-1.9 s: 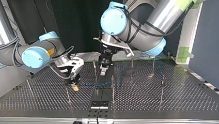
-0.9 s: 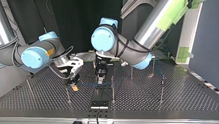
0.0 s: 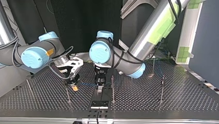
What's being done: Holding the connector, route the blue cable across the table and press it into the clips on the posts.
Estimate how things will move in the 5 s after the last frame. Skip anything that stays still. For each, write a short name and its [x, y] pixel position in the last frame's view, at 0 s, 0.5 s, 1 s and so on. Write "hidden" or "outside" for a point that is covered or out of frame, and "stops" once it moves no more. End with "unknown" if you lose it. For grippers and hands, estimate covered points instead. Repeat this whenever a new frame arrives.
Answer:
robot's left gripper: [99, 88] [101, 88] [101, 87] [100, 85] [100, 78] [101, 74] [104, 70] [104, 60] [105, 55] [103, 59] [103, 66]
robot's right gripper: [78, 85] [78, 85] [78, 85] [79, 85] [81, 77] [82, 68] [84, 60] [82, 59] [83, 57] [83, 58] [80, 59]

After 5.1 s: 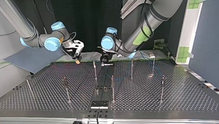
blue cable with connector: [127, 68] [126, 69] [125, 69] [125, 69] [125, 69] [124, 69] stops
robot's left gripper: [103, 66] [105, 73] [104, 70] [104, 69] [104, 66] [99, 60] [90, 55] [87, 56] [83, 59] [82, 64] [84, 66]
robot's right gripper: [79, 60] [76, 63] [74, 67] [75, 69] [74, 69] [74, 69] [73, 69] [69, 69] [70, 66] stops

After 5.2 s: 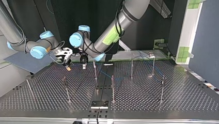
blue cable with connector: [123, 70] [123, 70] [123, 70] [123, 70] [121, 70] [118, 70] [115, 70] [114, 70] [113, 71] stops
robot's left gripper: [84, 67] [85, 64] [85, 65] [84, 65] [81, 68] [78, 72] [74, 74] [74, 78] [79, 87] [81, 92] [80, 90]
robot's right gripper: [71, 67] [71, 67] [71, 67] [71, 67] [66, 72] [60, 75] [50, 78] [49, 79] [51, 80] [46, 84] [47, 83]

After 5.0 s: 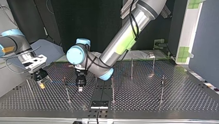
robot's left gripper: [80, 90] [80, 87] [75, 79] [70, 79] [75, 83] [80, 84] [87, 77] [94, 64] [102, 57] [114, 60] [126, 63]
robot's right gripper: [47, 83] [47, 83] [47, 83] [48, 83] [48, 83] [50, 83] [50, 83] stops

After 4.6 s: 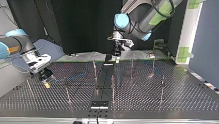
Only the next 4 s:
robot's left gripper: [116, 61] [128, 61] [128, 50] [128, 37] [131, 31] stops

